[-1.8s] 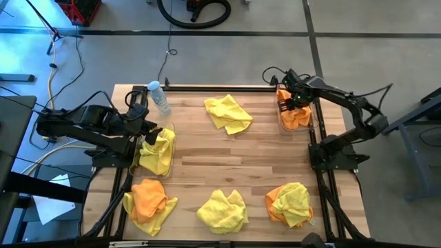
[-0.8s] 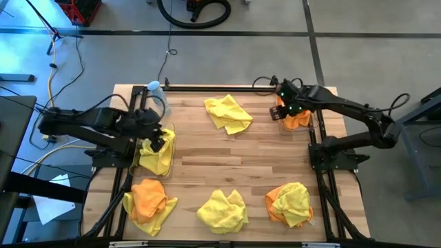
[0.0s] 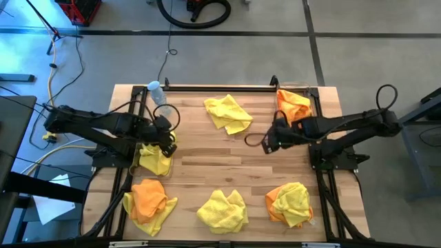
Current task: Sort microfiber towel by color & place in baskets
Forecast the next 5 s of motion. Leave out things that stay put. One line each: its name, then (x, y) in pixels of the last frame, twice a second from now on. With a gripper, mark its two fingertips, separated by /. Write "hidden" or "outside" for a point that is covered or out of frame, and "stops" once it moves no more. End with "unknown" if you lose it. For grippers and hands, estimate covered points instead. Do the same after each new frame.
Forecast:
orange microfiber towel: (148, 200) (148, 200) (148, 200) (148, 200) (147, 200) (213, 171) (228, 146) (238, 131) (238, 130) (268, 118) (293, 111)
robot's left gripper: (168, 138)/(173, 143) (176, 160)/(183, 164) (154, 197)/(161, 202) (147, 204)/(153, 209) (153, 204)/(153, 204) (196, 167)/(196, 167) (225, 129)/(225, 129) (238, 119)/(238, 119) (239, 116)/(239, 116) (230, 110)/(230, 116) (221, 105)/(223, 110)
robot's right gripper: (269, 144)/(275, 142) (277, 164)/(282, 161) (284, 174)/(288, 169) (284, 176)/(288, 171) (283, 176)/(287, 170) (263, 167)/(265, 161) (244, 140)/(250, 127) (232, 130)/(238, 117) (236, 120)/(237, 119) (263, 111)/(264, 111) (303, 92)/(303, 92)

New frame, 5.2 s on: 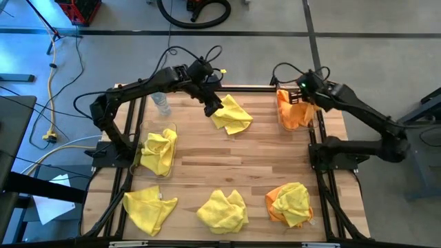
robot's left gripper: (221, 103)/(222, 108) (221, 102)/(223, 107) (221, 103)/(223, 107) (221, 103)/(223, 107) (221, 103)/(223, 107) (222, 104)/(223, 108) (222, 104)/(223, 108) (222, 104)/(223, 108) (223, 107)/(224, 111) (218, 107)/(220, 111) (212, 123)/(213, 128)
robot's right gripper: (305, 91)/(305, 91) (294, 102)/(294, 102) (289, 100)/(294, 99) (294, 101)/(301, 101) (293, 111)/(299, 111) (290, 114)/(295, 114) (295, 105)/(301, 105) (295, 104)/(301, 104) (296, 110)/(302, 110) (292, 105)/(298, 105) (292, 113)/(298, 113)

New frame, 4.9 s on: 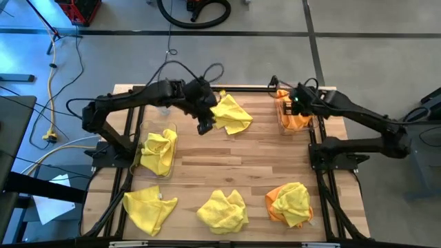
yellow microfiber towel: (292, 203) (292, 203) (292, 203) (292, 203) (292, 203) (291, 203) (278, 194) (258, 171) (238, 143) (215, 133) (192, 124)
robot's left gripper: (213, 117)/(215, 122) (205, 136)/(206, 142) (203, 141)/(204, 147) (201, 149)/(204, 154) (203, 157)/(206, 161) (207, 156)/(209, 161) (219, 154)/(222, 166) (235, 147)/(236, 160) (236, 131)/(237, 139) (231, 133)/(231, 133) (206, 114)/(206, 114)
robot's right gripper: (294, 108)/(300, 108) (273, 134)/(279, 133) (278, 165)/(283, 164) (298, 180)/(304, 178) (301, 193)/(306, 190) (296, 195)/(297, 195) (278, 180)/(278, 180) (242, 154)/(242, 154) (236, 137)/(236, 137) (239, 136)/(241, 134) (257, 142)/(262, 140)

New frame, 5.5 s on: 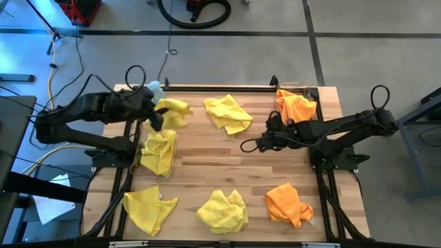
yellow microfiber towel: (170, 114) (146, 145) (149, 151) (151, 152) (154, 154) (155, 154) stops
robot's left gripper: (168, 108)/(168, 108) (143, 139)/(143, 139) (146, 143)/(146, 143) (163, 155)/(164, 155) (159, 157)/(164, 159) (154, 144)/(159, 145) (150, 144)/(155, 146) (155, 146)/(160, 148) (154, 140)/(160, 142) (150, 161)/(156, 163) (153, 165)/(158, 166)
robot's right gripper: (262, 133)/(268, 130) (264, 127)/(269, 123) (260, 126)/(265, 123) (259, 126)/(264, 123) (259, 127)/(264, 123) (259, 127)/(264, 123) (258, 126)/(264, 123) (257, 126)/(262, 123) (257, 125)/(262, 122) (256, 125)/(262, 122) (252, 120)/(257, 117)

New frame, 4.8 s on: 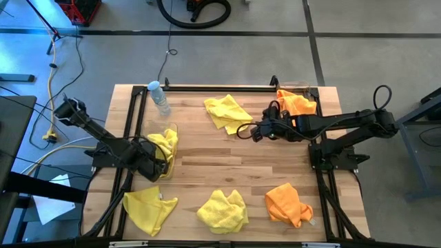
yellow microfiber towel: (228, 114) (228, 114) (228, 114) (230, 119) (232, 127) (233, 128) (230, 129) (230, 132) (231, 133) (229, 134) (228, 133)
robot's left gripper: (153, 166)/(158, 167) (155, 158)/(160, 159) (158, 151)/(162, 154) (162, 139)/(166, 142) (169, 126)/(172, 131) (190, 119)/(191, 125) (220, 124)/(221, 131) (231, 126)/(232, 132) (230, 128)/(230, 131) (224, 126)/(224, 126) (220, 124)/(220, 124)
robot's right gripper: (256, 122)/(262, 119) (238, 115)/(242, 111) (226, 115)/(232, 108) (223, 119)/(231, 109) (232, 127)/(235, 125) (238, 129)/(239, 129) (235, 131)/(235, 131) (234, 132)/(234, 132) (232, 135)/(232, 135) stops

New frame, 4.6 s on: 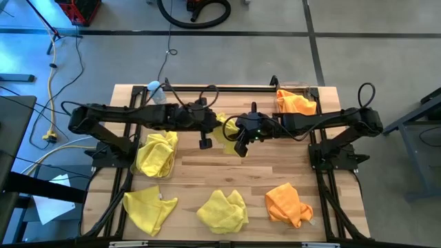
yellow microfiber towel: (229, 134) (227, 133) (227, 133) (229, 133) (230, 134) (230, 134) (204, 138) (177, 142) (157, 145) stops
robot's left gripper: (221, 124)/(221, 124) (220, 125)/(220, 125) (221, 125)/(221, 130) (224, 116)/(225, 129) (229, 122)/(230, 134) (229, 132)/(229, 132) (220, 126)/(220, 126) (182, 131)/(182, 131) (156, 130)/(156, 130) (153, 130)/(153, 130) (163, 131)/(164, 132)
robot's right gripper: (230, 135)/(230, 135) (230, 135)/(230, 135) (230, 135)/(230, 135) (230, 135)/(230, 135) (229, 135)/(230, 135) (229, 135)/(229, 134) (230, 136)/(233, 131) (230, 135)/(233, 129) stops

